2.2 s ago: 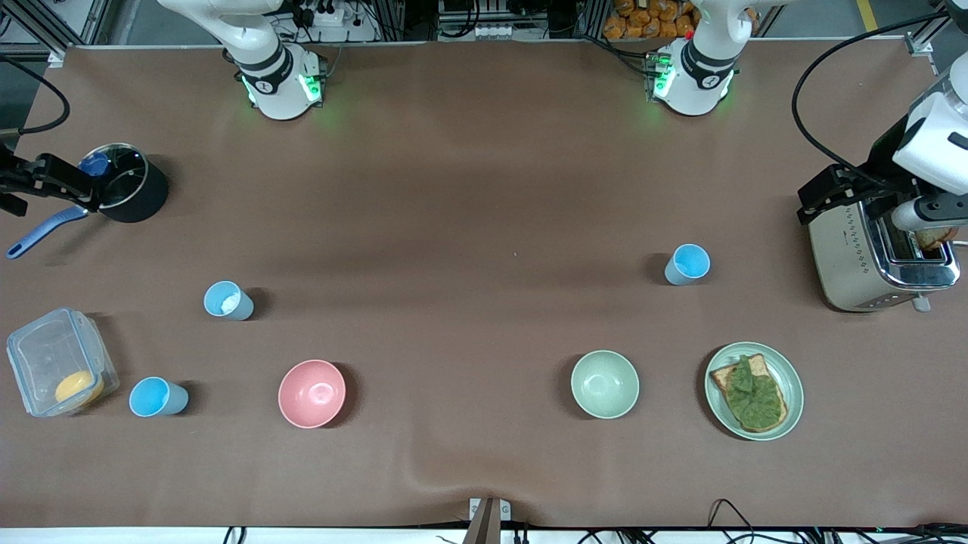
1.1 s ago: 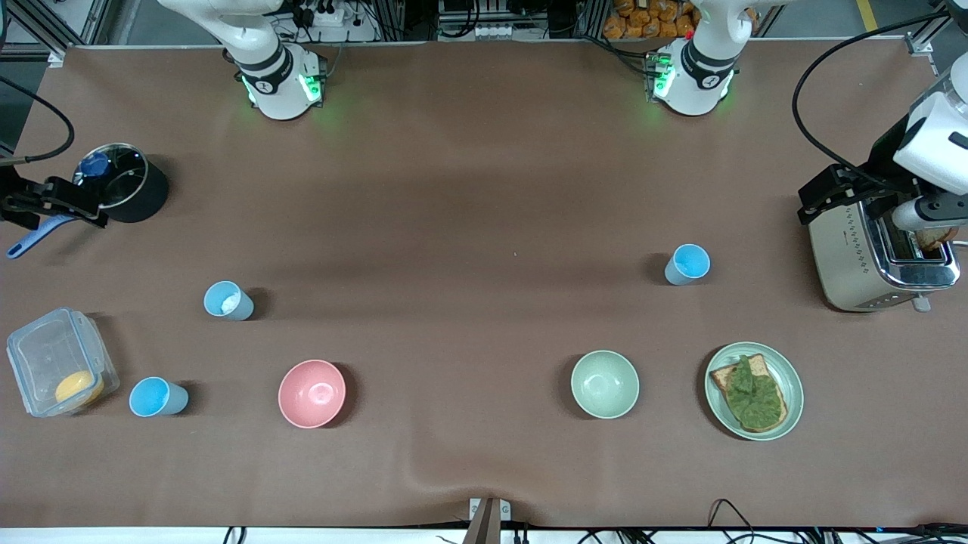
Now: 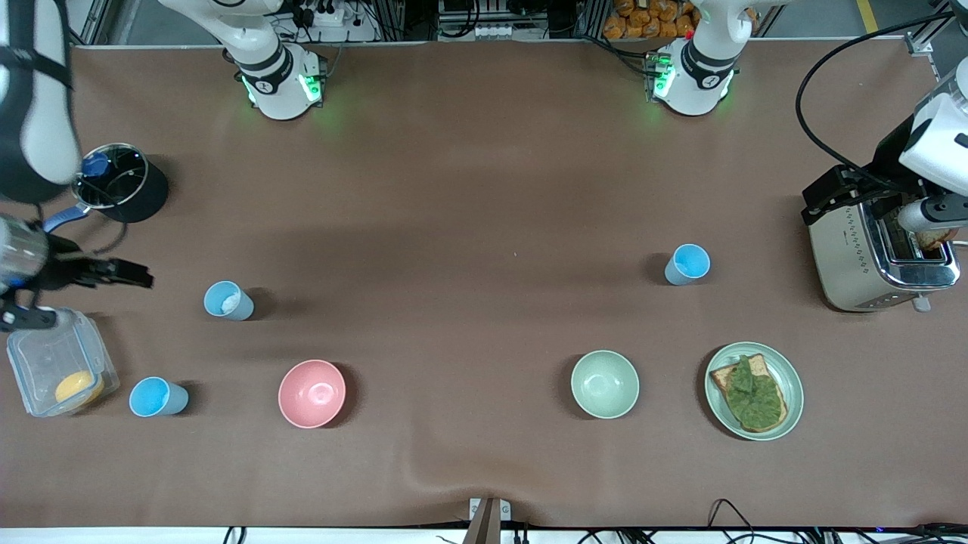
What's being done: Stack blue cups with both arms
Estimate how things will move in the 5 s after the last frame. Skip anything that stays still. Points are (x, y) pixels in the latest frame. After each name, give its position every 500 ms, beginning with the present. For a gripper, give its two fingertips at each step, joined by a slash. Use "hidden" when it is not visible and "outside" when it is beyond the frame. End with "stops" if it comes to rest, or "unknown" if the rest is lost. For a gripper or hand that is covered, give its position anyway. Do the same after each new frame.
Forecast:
blue cup with white contents: (228, 301) (228, 301) (228, 301) (228, 301) (236, 301) (363, 289) (472, 278) hidden (504, 269) stops
robot's right gripper: (96, 281)/(148, 281) (172, 300)/(216, 304) (215, 303)/(252, 311) (235, 308)/(252, 312) (251, 303)/(252, 303) (406, 272)/(408, 272) (496, 278)/(497, 278) (515, 268)/(517, 268) (508, 269)/(522, 274) (464, 277)/(507, 291) (320, 310)/(371, 316)

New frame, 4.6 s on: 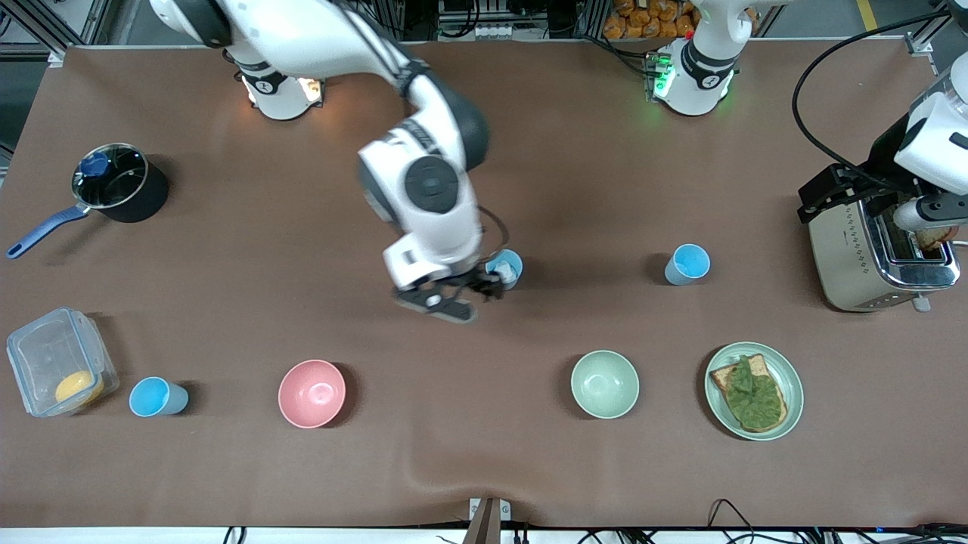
robot's left gripper: (804, 218)/(867, 212) (804, 217)/(866, 211) (803, 216)/(865, 210) (769, 202)/(834, 199) (769, 200)/(835, 197) (786, 205)/(850, 199) (753, 198)/(818, 197) (749, 205)/(812, 203) (720, 211)/(782, 212) (704, 238)/(758, 241) (679, 263)/(725, 265)
robot's right gripper: (439, 284)/(484, 297) (283, 310)/(334, 312) (154, 291)/(205, 291) (71, 234)/(128, 233) (50, 210)/(110, 210) (52, 217)/(112, 216) (55, 219)/(115, 218) (55, 220)/(115, 219) (55, 220)/(115, 219) (62, 223)/(121, 222) (68, 224)/(128, 222)

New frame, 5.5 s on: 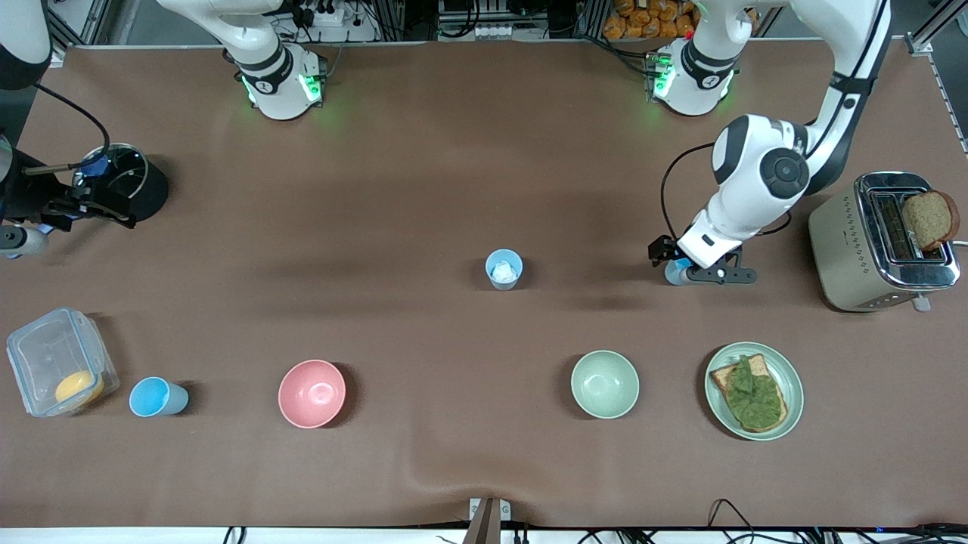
empty blue cup: (687, 264) (687, 264) (687, 264) (686, 262) (685, 256) (657, 245) (595, 221) (549, 216) (522, 223) (511, 235) (509, 249)
robot's left gripper: (655, 263)/(696, 265) (651, 263)/(690, 265) (659, 264)/(680, 265) (671, 263)/(679, 264) (677, 260)/(678, 260) (648, 237)/(650, 238) (578, 207)/(580, 207) (527, 205)/(528, 205) (503, 213)/(504, 213) (497, 229)/(498, 230) (500, 244)/(501, 244)

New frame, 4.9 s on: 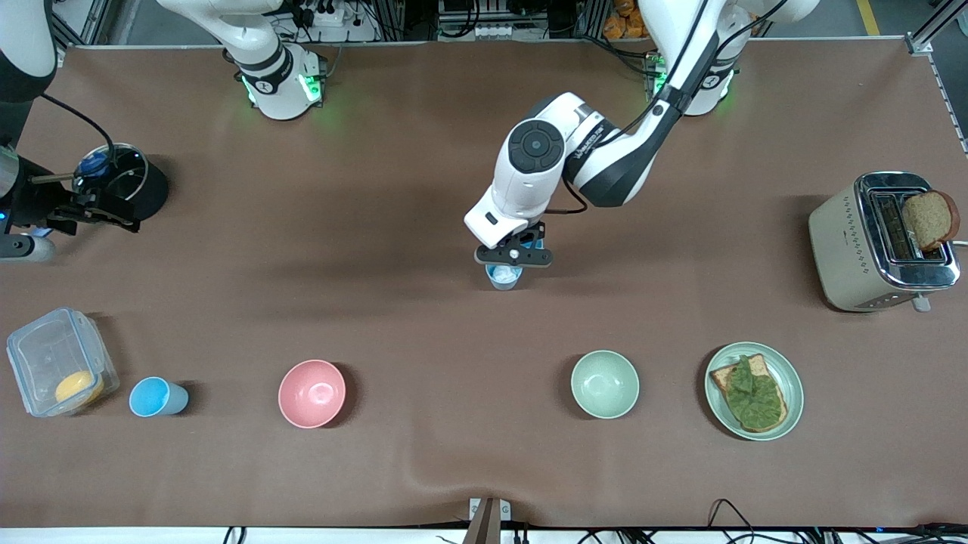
robot's left gripper: (502, 243)/(504, 243) (491, 248)/(493, 248) (489, 250)/(490, 250) (491, 254)/(492, 254) (477, 254)/(508, 256) (492, 259)/(538, 259) (635, 252)/(688, 256) (761, 199)/(818, 202) (836, 172)/(896, 173) (849, 169)/(913, 170) (862, 178)/(929, 178)
robot's right gripper: (77, 229)/(135, 226) (79, 225)/(137, 222) (79, 225)/(137, 222) (79, 225)/(137, 222) (79, 225)/(137, 222) (79, 225)/(137, 222) (65, 225)/(125, 223) (43, 210)/(107, 203) (13, 214)/(78, 210) (1, 223)/(68, 219) (3, 229)/(69, 224)

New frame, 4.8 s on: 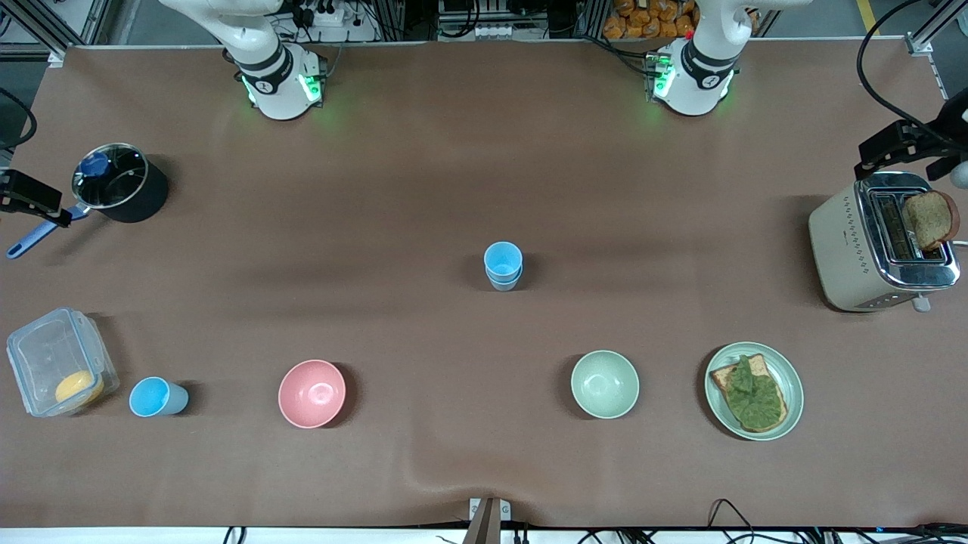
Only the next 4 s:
robot's left gripper: (858, 175)/(924, 175) (872, 179)/(941, 178) (893, 178)/(965, 174) (897, 178)/(966, 174) (897, 184)/outside (857, 207)/(923, 203) (840, 209)/(905, 207) (838, 210)/(902, 207) (832, 209)/(896, 207)
robot's right gripper: outside/(67, 221) (8, 232)/(74, 228) (13, 235)/(78, 230) (7, 234)/(72, 230) (10, 235)/(75, 231) (11, 241)/(76, 237) (12, 241)/(77, 237) (5, 244)/(71, 241) outside/(59, 256)

